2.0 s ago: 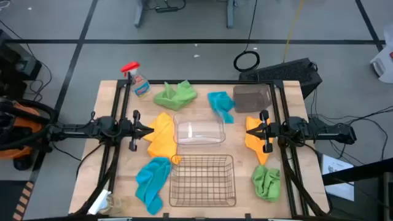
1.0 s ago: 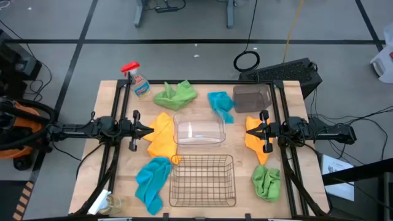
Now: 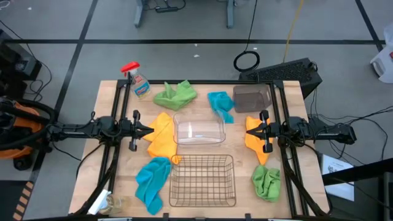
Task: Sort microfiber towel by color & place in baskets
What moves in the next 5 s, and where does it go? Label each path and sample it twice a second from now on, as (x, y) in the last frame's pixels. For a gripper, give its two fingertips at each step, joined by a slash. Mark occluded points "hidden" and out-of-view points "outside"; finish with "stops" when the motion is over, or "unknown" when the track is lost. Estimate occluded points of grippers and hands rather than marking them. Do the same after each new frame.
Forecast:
robot's left gripper: (154, 131)/(154, 132) (154, 131)/(154, 132) (154, 131)/(154, 132) (154, 131)/(154, 132) (154, 131)/(154, 132) (154, 131)/(154, 132) (154, 130)/(154, 131) (154, 130)/(154, 131) (153, 126)/(153, 127) (143, 117)/(143, 118) (158, 110)/(159, 111)
robot's right gripper: (246, 132)/(246, 132) (246, 132)/(246, 132) (246, 132)/(246, 132) (246, 132)/(246, 132) (247, 132)/(247, 132) (255, 121)/(255, 121) (259, 107)/(259, 107) (249, 106)/(249, 106) (241, 110)/(241, 110) (234, 119)/(234, 118) (232, 121)/(232, 121)

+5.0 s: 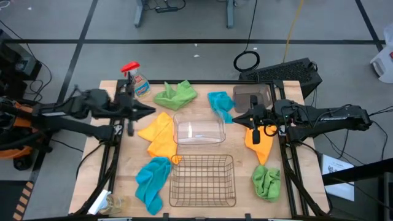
robot's left gripper: (158, 110)/(159, 111) (179, 120)/(179, 121) (187, 127)/(187, 128) (193, 141)/(193, 142) (195, 154)/(195, 155) stops
robot's right gripper: (232, 121)/(232, 121) (232, 122)/(232, 122) (235, 123)/(235, 123) (243, 128)/(243, 128) (248, 130)/(248, 130) (242, 136)/(242, 136) (234, 112)/(234, 112) (222, 105)/(222, 105) (212, 105)/(216, 102) (213, 103)/(218, 100) (214, 104)/(215, 103)

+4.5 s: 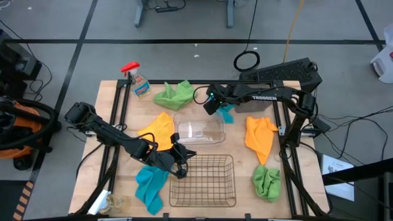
small teal towel: (222, 106) (218, 104) (214, 102) (213, 119) (212, 136) (211, 147) (210, 147) (208, 145) (200, 143) (199, 146) (202, 142)
robot's left gripper: (196, 153)/(196, 154) (196, 154)/(196, 155) (196, 154)/(196, 155) (199, 153)/(199, 154) (204, 148)/(205, 155) (202, 135)/(208, 152) (211, 145)/(211, 153) (202, 146)/(202, 146) (197, 142)/(197, 143) (196, 146)/(196, 146) (196, 146)/(196, 146)
robot's right gripper: (213, 103)/(218, 100) (214, 104)/(215, 103) (212, 99)/(212, 99) (221, 107)/(221, 107) (223, 133)/(223, 133) (216, 140)/(216, 140) (215, 140)/(215, 140) (219, 147)/(221, 142) (211, 156)/(218, 141) (200, 151)/(207, 133) (201, 146)/(203, 139)

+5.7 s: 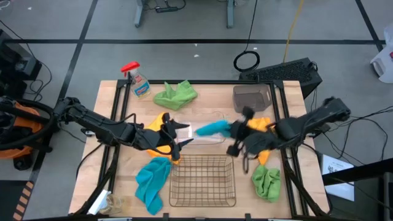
small teal towel: (215, 129) (249, 89) (247, 94) (249, 98) (251, 100) (252, 100) (251, 97) (252, 99) stops
robot's left gripper: (189, 126)/(193, 139) (187, 128)/(191, 141) (188, 132)/(192, 145) (188, 136)/(191, 149) (186, 138)/(190, 151) (186, 139)/(189, 152) (186, 139)/(189, 151) (186, 139)/(189, 151) (187, 140)/(191, 153) stops
robot's right gripper: (222, 125)/(222, 125) (256, 90)/(256, 90) (251, 93)/(251, 93) (252, 93)/(252, 93) (251, 96)/(251, 96) (251, 96)/(254, 94) (256, 91)/(260, 89) (250, 93)/(250, 93) (241, 100)/(241, 100) (245, 96)/(245, 96) (244, 98)/(244, 98)

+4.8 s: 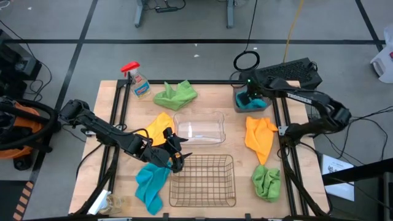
wire basket: (203, 180) (203, 180) (203, 180) (193, 178) (187, 177) (187, 177) (187, 177) (189, 177) (194, 176) (199, 176) (201, 178)
robot's left gripper: (188, 140)/(192, 153) (187, 145)/(190, 158) (186, 148)/(189, 161) (165, 156)/(168, 168) (163, 155)/(167, 167) (156, 158)/(160, 170) (146, 160)/(151, 171) (144, 158)/(149, 169) (146, 156)/(151, 167) stops
robot's right gripper: (250, 93)/(250, 93) (241, 100)/(241, 100) (243, 99)/(243, 99) (241, 107)/(241, 107) (237, 117)/(237, 117) (222, 151)/(222, 151) (212, 163)/(212, 163) (216, 167)/(216, 167) (221, 175)/(221, 175) (226, 171)/(226, 171) (225, 171)/(225, 171)

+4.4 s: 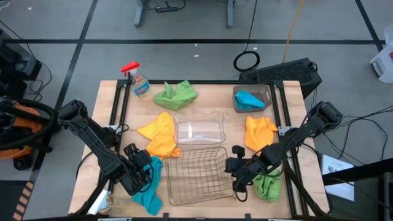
large teal towel: (148, 185) (148, 185) (148, 185) (147, 184) (144, 182) (146, 183) (147, 165) (163, 152) (179, 140) (195, 128) (207, 127)
robot's left gripper: (146, 156)/(151, 168) (147, 156)/(152, 167) (146, 164)/(151, 175) (144, 162)/(151, 174) (145, 165)/(146, 167) (147, 170)/(147, 170) (147, 158)/(148, 158) (155, 145)/(155, 145) (174, 124)/(174, 124) (196, 119)/(196, 119) (208, 119)/(208, 120)
robot's right gripper: (226, 171)/(226, 171) (226, 171)/(226, 171) (222, 173)/(222, 173) (221, 172)/(221, 172) (221, 172)/(221, 172) (220, 171)/(220, 171) (217, 169)/(217, 169) (208, 162)/(208, 162) (203, 152)/(204, 151) (204, 149)/(205, 142) (207, 134)/(211, 126)

